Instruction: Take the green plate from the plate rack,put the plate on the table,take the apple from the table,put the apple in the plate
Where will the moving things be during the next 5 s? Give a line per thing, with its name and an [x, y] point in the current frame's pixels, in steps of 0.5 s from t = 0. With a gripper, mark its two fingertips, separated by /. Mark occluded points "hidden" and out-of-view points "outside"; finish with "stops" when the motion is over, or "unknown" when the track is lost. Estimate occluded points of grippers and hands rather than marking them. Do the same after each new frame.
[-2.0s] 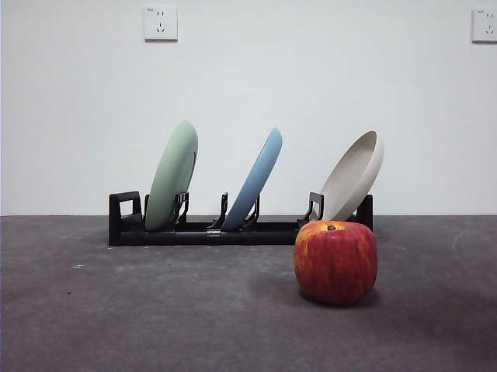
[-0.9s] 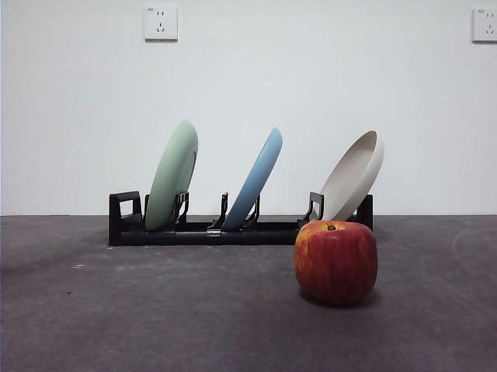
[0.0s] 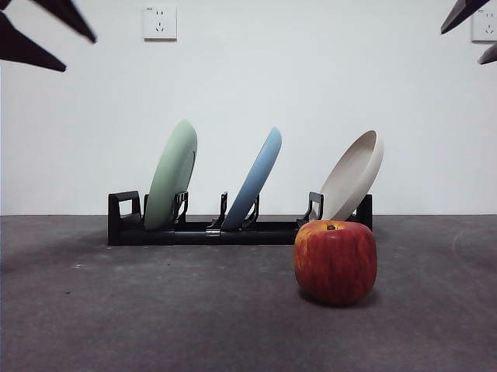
green plate: [172, 175] [172, 175] [172, 175] [172, 171] [166, 140] [142, 68] [142, 143] [163, 229] [167, 274] [166, 282] [166, 282]
left gripper: [65, 70]/[96, 41] [117, 58]/[144, 34] [152, 105]/[179, 89] [172, 138]/[195, 132] [185, 119]/[193, 121] outside [196, 184]/[200, 190] [212, 221]/[217, 227] [211, 216]/[244, 230] outside outside
right gripper: [441, 33]/[478, 63] [440, 33]/[479, 64] [442, 37]/[483, 70] [443, 44]/[484, 75] [442, 54]/[483, 85] [443, 61]/[486, 89] [445, 64]/[487, 91] [444, 63]/[487, 91] [416, 48]/[473, 94] [336, 64]/[404, 105] [299, 208]/[370, 214]

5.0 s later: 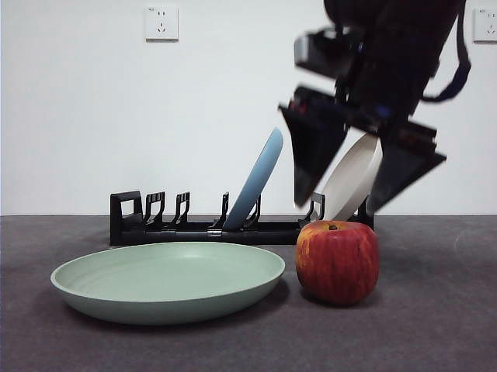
red apple: [335, 262] [336, 262] [333, 255] [236, 144] [185, 236] [166, 250] [171, 250] [166, 252] stops
right gripper: [300, 206]/[370, 212] [289, 254]/[373, 250] [305, 251]/[369, 245] [210, 133]/[270, 144] [155, 231]/[219, 231] [139, 251]/[219, 253] [145, 161]/[228, 179] [257, 28]/[320, 47] [331, 1]/[365, 11] [397, 69]/[403, 76] [406, 80]/[409, 87]

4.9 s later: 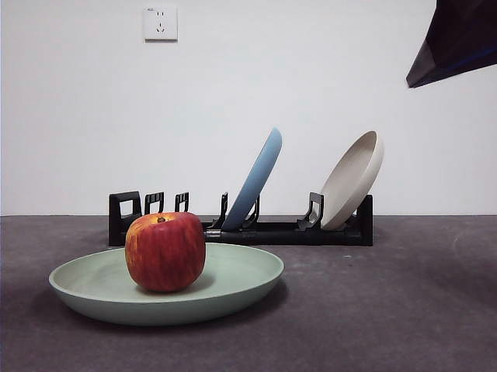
right gripper: [406, 81]/[409, 88] [405, 80]/[408, 87] [406, 81]/[409, 88] [406, 81]/[409, 88] [435, 57]/[438, 64] outside outside outside outside outside outside

